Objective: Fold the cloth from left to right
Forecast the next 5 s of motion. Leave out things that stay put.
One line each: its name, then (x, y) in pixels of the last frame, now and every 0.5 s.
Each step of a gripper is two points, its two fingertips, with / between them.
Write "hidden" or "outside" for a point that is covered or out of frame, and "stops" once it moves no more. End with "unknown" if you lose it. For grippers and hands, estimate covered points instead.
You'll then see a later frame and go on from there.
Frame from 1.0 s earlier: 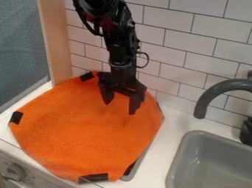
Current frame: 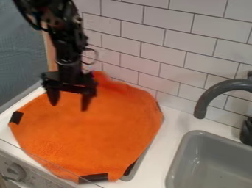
orange cloth: (88, 127) (88, 127) (88, 127) (88, 127) (88, 126) (85, 124) (84, 124) (88, 124) (95, 123) (102, 123) (104, 122)
black robot gripper: (54, 105)/(84, 110) (26, 109)/(56, 110) (0, 117)/(31, 116) (3, 125)/(32, 123) (8, 126)/(32, 124) (13, 123)/(25, 123) (14, 122)/(23, 123) (28, 117)/(38, 118) (52, 108)/(61, 110) (76, 100)/(85, 101) (84, 104)/(95, 106)

